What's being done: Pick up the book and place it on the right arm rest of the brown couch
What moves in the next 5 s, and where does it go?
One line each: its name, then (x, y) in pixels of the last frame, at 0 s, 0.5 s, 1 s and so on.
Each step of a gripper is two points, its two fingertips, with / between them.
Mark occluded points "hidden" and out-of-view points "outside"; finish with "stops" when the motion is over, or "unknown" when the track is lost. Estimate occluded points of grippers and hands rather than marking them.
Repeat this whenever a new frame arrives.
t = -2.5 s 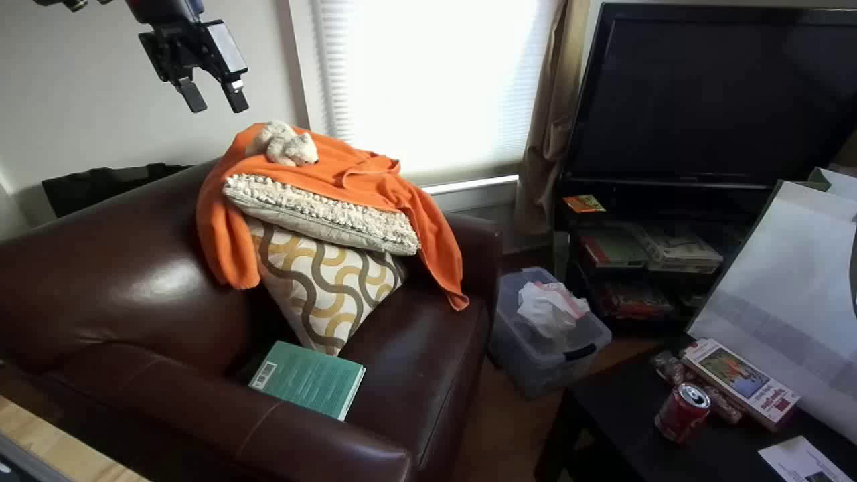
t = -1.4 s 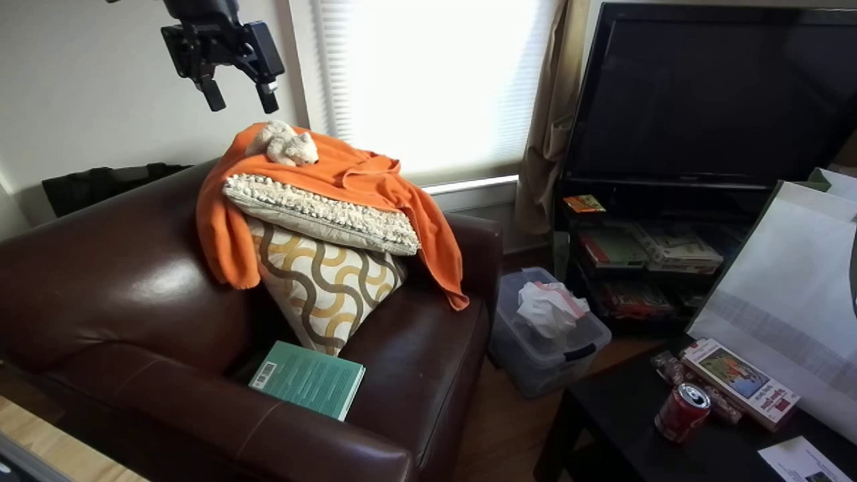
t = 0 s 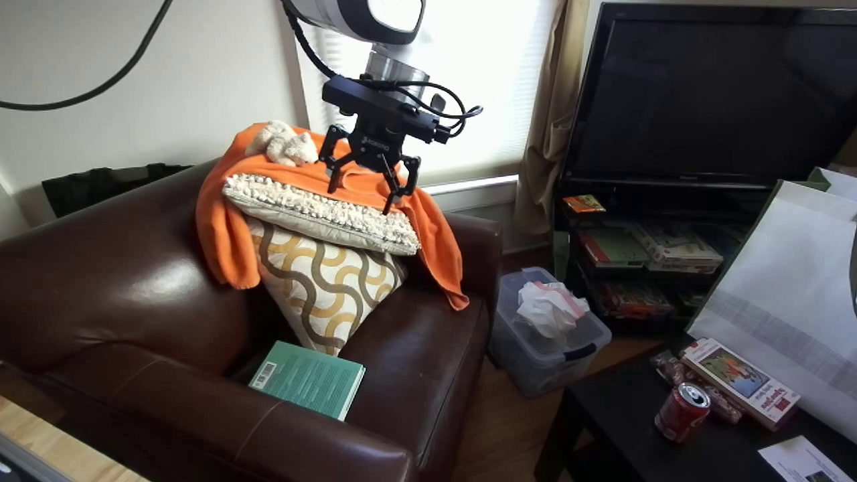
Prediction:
gripper: (385, 214)/(335, 195) (427, 235)/(380, 226) (428, 280)/(394, 277) (428, 279)/(395, 276) (383, 307)/(358, 301) (370, 341)/(346, 330) (368, 345)/(342, 327) (365, 347)/(339, 327) (374, 360)/(345, 342) (363, 383)/(334, 365) (355, 400)/(338, 390)

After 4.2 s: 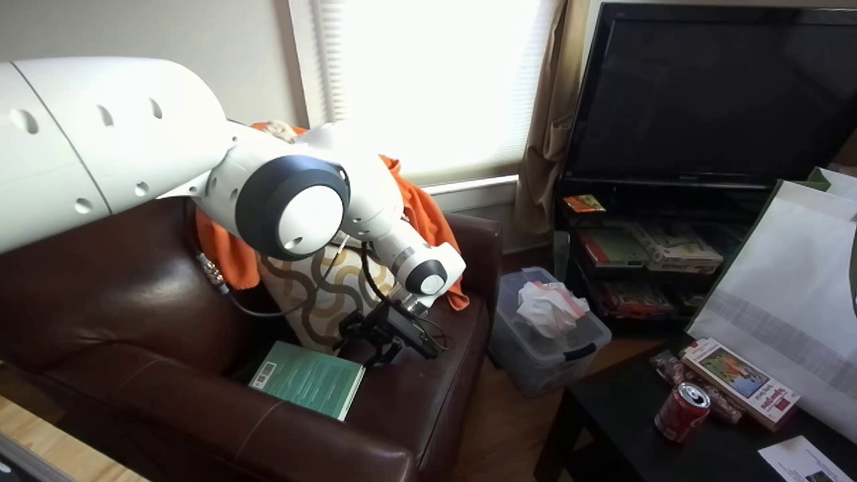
green book: (305, 384) (304, 383) (302, 383) (301, 382) (300, 382) (300, 382) (300, 382) (300, 382) (299, 382) (293, 380) (285, 378)
gripper: (366, 370)/(337, 352) (360, 397)/(333, 379) (353, 396)/(340, 388) (362, 392)/(332, 375) (366, 382)/(332, 367) (362, 365)/(330, 354) (366, 368)/(338, 357) (372, 368)/(345, 358) (360, 370)/(335, 358) (350, 370)/(324, 355) (326, 368)/(302, 353)

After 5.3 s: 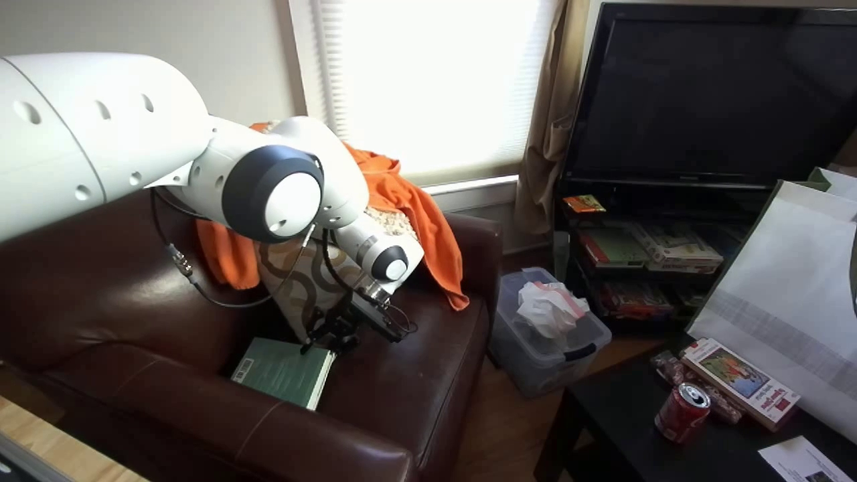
gripper: (318, 364)/(304, 356) (330, 366)/(319, 358) (351, 360)/(341, 351) (371, 341)/(360, 326) (367, 354)/(341, 330) (356, 374)/(328, 353) (360, 378)/(331, 360) (367, 369)/(339, 358) (328, 346)/(301, 339) (311, 342)/(280, 329) (313, 342)/(281, 327)

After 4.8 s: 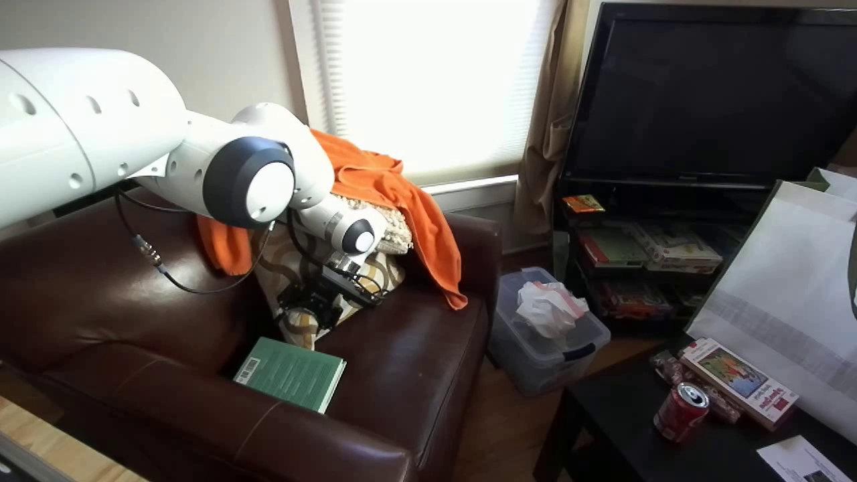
green book: (288, 379) (288, 379) (288, 379) (288, 379) (287, 379) (288, 376) (292, 370) (292, 370) (287, 370) (290, 370) (284, 361)
gripper: (311, 341)/(279, 326) (313, 342)/(281, 327) (328, 354)/(296, 339) (347, 371)/(316, 359) (328, 366)/(310, 359) (320, 364)/(309, 360) (324, 362)/(314, 356) (328, 377)/(306, 363) (332, 392)/(300, 372) (333, 384)/(314, 373) (328, 357)/(319, 348)

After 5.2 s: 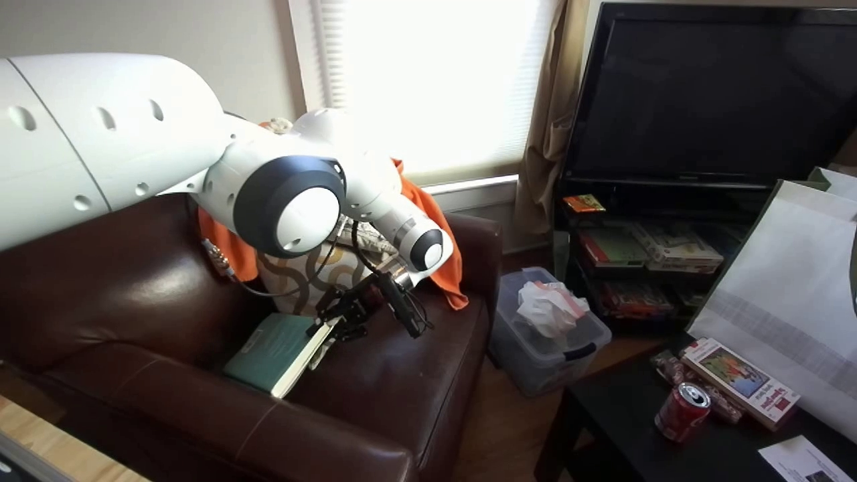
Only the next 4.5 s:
green book: (279, 355) (265, 343) (271, 315) (261, 317) (239, 339) (217, 365) (206, 382) (199, 385) (183, 395) (174, 403)
gripper: (317, 348)/(310, 339) (310, 344)/(305, 335) (321, 321)/(318, 311) (318, 320)/(314, 310) (297, 336)/(294, 326) (283, 368)/(280, 358) (274, 385)/(272, 374) (275, 384)/(272, 373) (263, 388)/(260, 377) (249, 400)/(244, 382)

